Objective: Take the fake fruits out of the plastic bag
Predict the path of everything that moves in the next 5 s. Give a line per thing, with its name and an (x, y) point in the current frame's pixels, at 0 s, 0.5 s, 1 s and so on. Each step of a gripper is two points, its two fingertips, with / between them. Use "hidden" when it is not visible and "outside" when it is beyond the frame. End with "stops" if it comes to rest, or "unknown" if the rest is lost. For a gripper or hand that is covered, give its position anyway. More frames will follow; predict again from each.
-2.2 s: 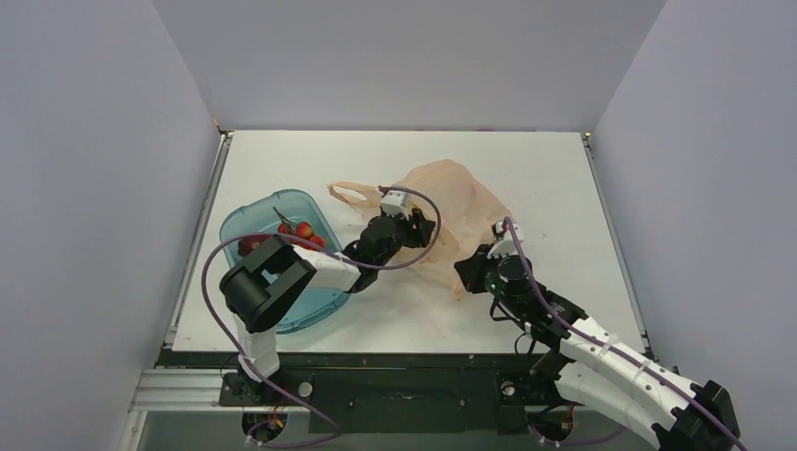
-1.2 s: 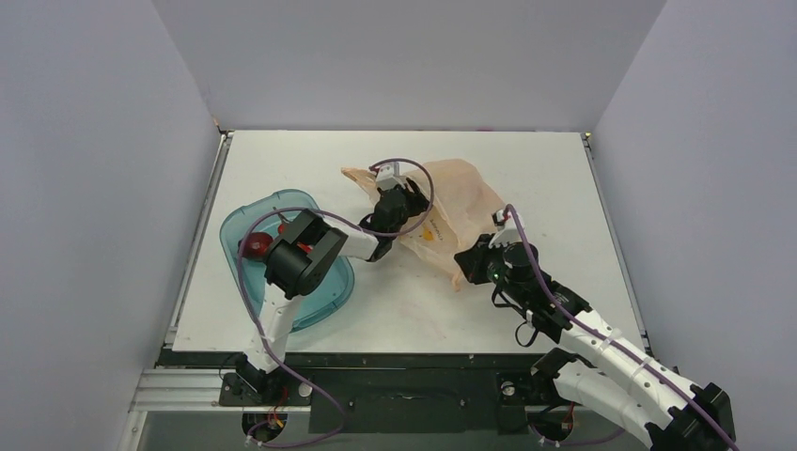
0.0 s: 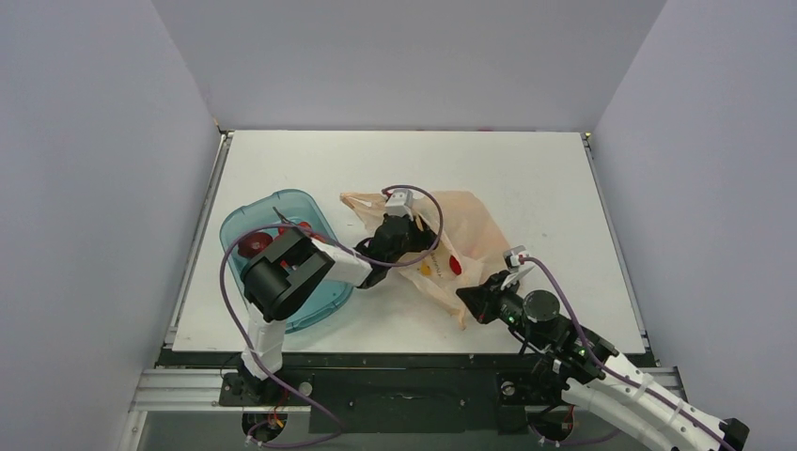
translucent peach plastic bag: (448, 245) (457, 243) (464, 242) (461, 243) (465, 234) (461, 225) (461, 224) (461, 224) (461, 218) (459, 201) (444, 229)
yellow starfruit: hidden hidden hidden hidden (435, 244) (383, 260) (311, 283) (321, 284) (327, 288) stops
red pomegranate: (457, 264) hidden hidden (472, 260) (474, 252) (479, 244) (481, 240) (481, 240) (481, 240) hidden (477, 199)
robot's left gripper: (420, 230)/(441, 230) (437, 218)/(459, 220) (453, 216)/(459, 216) (437, 227)/(444, 227) (429, 241)/(437, 241) (373, 253)/(383, 255) (296, 282)/(308, 281) (307, 277)/(325, 273) (302, 270)/(331, 263) (325, 271)/(349, 267) (385, 284)/(403, 286)
robot's right gripper: (457, 291)/(458, 290) (458, 291)/(460, 291) (460, 289)/(462, 289) (469, 287)/(471, 286) (469, 276)/(471, 275) (477, 264)/(479, 263) (481, 260)/(483, 259) (478, 261)/(480, 261) (482, 258)/(484, 258) (437, 198)/(439, 198) (452, 283)/(453, 282)

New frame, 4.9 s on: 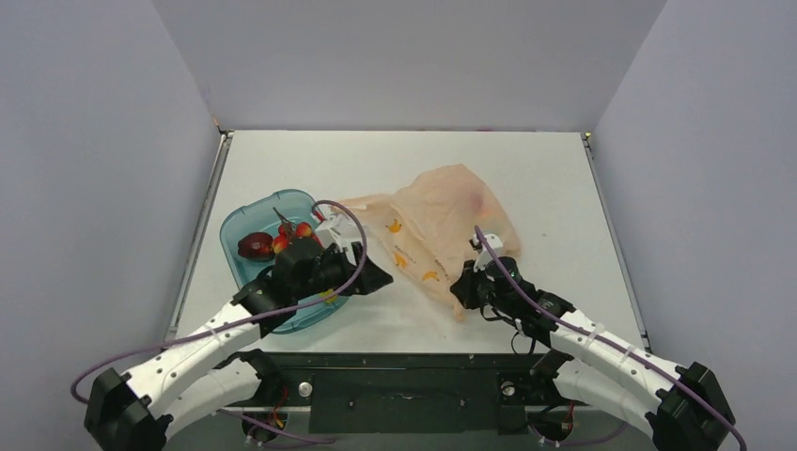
translucent peach plastic bag: (442, 229) (452, 229) (460, 229) (458, 226) (457, 225) (458, 228) (456, 239) (438, 244) (427, 237) stops
red pomegranate: (477, 199) hidden hidden hidden hidden hidden hidden hidden (423, 232) (427, 228) (429, 227)
robot's left gripper: (373, 277)/(391, 278) (416, 276)/(436, 281) (428, 256)/(445, 256) (427, 251)/(441, 249) (405, 253)/(419, 251) (363, 253)/(378, 251) (409, 256)/(419, 261) (418, 239)/(425, 247) (412, 279)/(423, 285) (406, 263)/(419, 269) (414, 258)/(421, 261)
robot's right gripper: (451, 288)/(452, 287) (462, 267)/(464, 267) (492, 271)/(505, 272) (471, 253)/(511, 241) (457, 270)/(481, 241) (465, 245)/(469, 239) (470, 228)/(472, 226) (461, 221)/(463, 219) (448, 203)/(450, 202) (451, 225)/(452, 224) (442, 222)/(444, 220)

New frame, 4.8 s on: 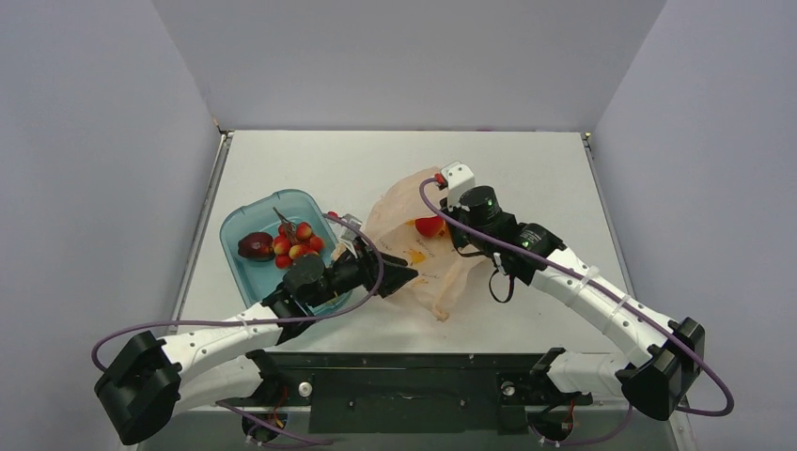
robot's left gripper: (406, 262)/(417, 270) (415, 250)/(435, 255) (401, 247)/(430, 245) (411, 218)/(439, 209) (432, 209)/(450, 206) (424, 213)/(432, 212) (413, 221)/(423, 222) (407, 237)/(425, 238) (395, 217)/(427, 219) (402, 224)/(433, 225) (415, 225)/(436, 226)
robot's right gripper: (447, 223)/(449, 222) (441, 222)/(443, 221) (436, 222)/(438, 221) (432, 226)/(434, 225) (436, 228)/(438, 227) (454, 244)/(456, 243) (459, 244)/(461, 243) (446, 255)/(448, 254) (446, 255)/(448, 254) (446, 255)/(448, 254) (457, 253)/(458, 252)

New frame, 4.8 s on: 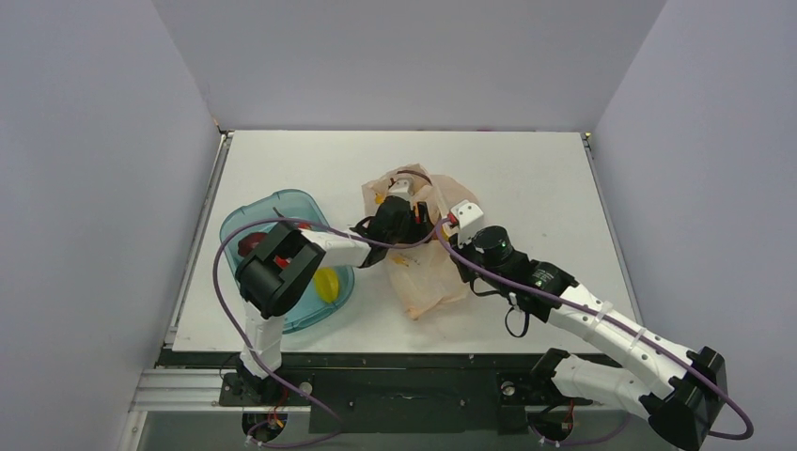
translucent peach plastic bag: (422, 238) (424, 231) (430, 230) (436, 224) (441, 228) (444, 231) (444, 231) (443, 232) (440, 233) (433, 234) (426, 234)
red pomegranate: hidden (423, 232) (425, 255) (411, 278) (355, 284) (306, 294) stops
robot's left gripper: (412, 227)/(432, 228) (419, 225)/(436, 222) (438, 260)/(445, 255) (427, 285)/(436, 291) (315, 259)/(342, 259) (289, 297)/(315, 289) (288, 302)/(314, 292) (286, 298)/(322, 284) (350, 260)/(373, 258) (413, 277)/(417, 278) (438, 252)/(442, 253)
robot's right gripper: (451, 256)/(453, 254) (466, 242)/(468, 241) (470, 228)/(472, 228) (490, 204)/(492, 205) (508, 211)/(510, 212) (503, 213)/(505, 214) (501, 215)/(503, 215) (500, 214)/(502, 214) (486, 217)/(488, 217) (469, 223)/(472, 222) (457, 228)/(459, 228)

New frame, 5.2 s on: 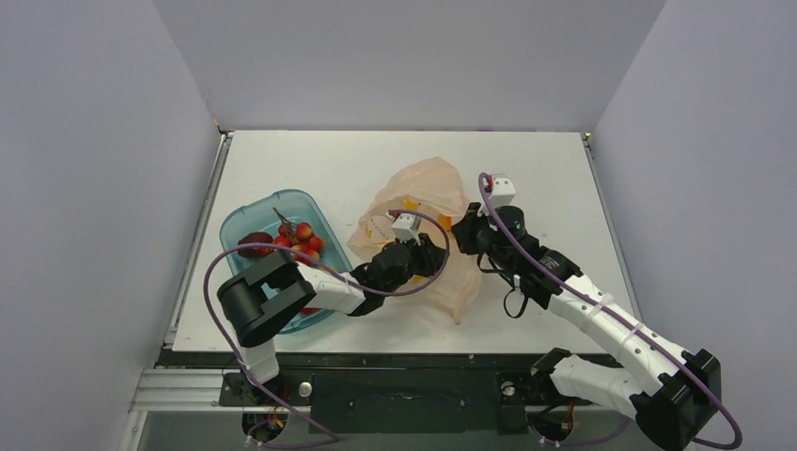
translucent peach plastic bag: (425, 234) (425, 232) (432, 230) (441, 232) (452, 238) (455, 236) (456, 234) (454, 233) (451, 232) (443, 218) (438, 213)
green and orange mango: (455, 224) (455, 225) (463, 225) (469, 225) (469, 229) hidden (472, 219) (472, 223) (471, 227) (470, 246) (470, 285)
robot's left gripper: (441, 249)/(447, 250) (440, 221)/(467, 222) (448, 228)/(479, 228) (462, 228)/(487, 228) (447, 234)/(467, 238) (448, 226)/(473, 226) (463, 221)/(491, 217) (476, 224)/(494, 222) (467, 221)/(484, 219) (460, 221)/(477, 220) (461, 279)/(475, 280)
robot's right gripper: (452, 228)/(454, 228) (452, 232)/(454, 232) (458, 234)/(460, 234) (473, 233)/(475, 233) (495, 253)/(497, 253) (492, 254)/(494, 254) (486, 249)/(488, 249) (486, 248)/(488, 248) (490, 246)/(492, 246) (495, 244)/(497, 244) (496, 217)/(499, 218)

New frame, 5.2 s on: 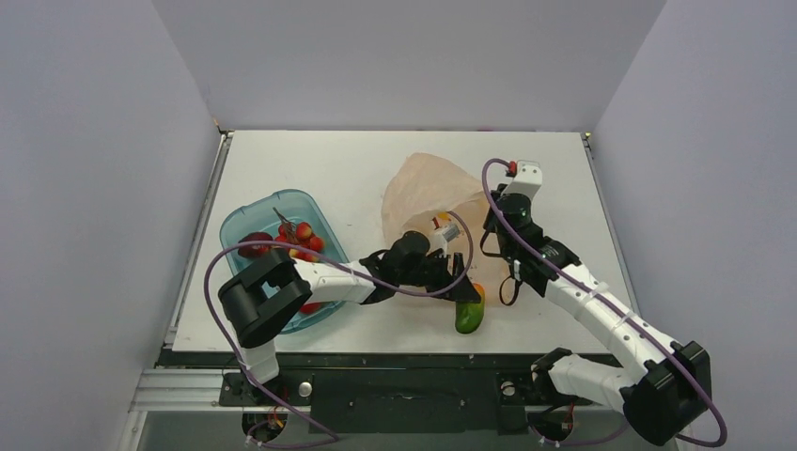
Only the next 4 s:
translucent peach plastic bag: (438, 217) (443, 214) (483, 209) (503, 206) (503, 204) (503, 204) (503, 205) (501, 209) (509, 214)
green and orange mango: (470, 309) (481, 336) (369, 284) (289, 270) (280, 277) (275, 281) (271, 288) stops
robot's left gripper: (467, 296)/(480, 298) (483, 320)/(493, 328) (357, 246)/(375, 250) (263, 263)/(285, 255) (255, 273)/(276, 265) (250, 277)/(286, 262) (304, 264)/(336, 253) (345, 219)/(377, 226) (250, 178)/(289, 195)
robot's right gripper: (495, 204)/(497, 204) (488, 184)/(490, 184) (533, 180)/(535, 181) (533, 179)/(535, 180) (531, 181)/(534, 181) (531, 180)/(534, 181) (539, 184)/(544, 185) (547, 187)/(584, 198) (583, 187)/(629, 202)

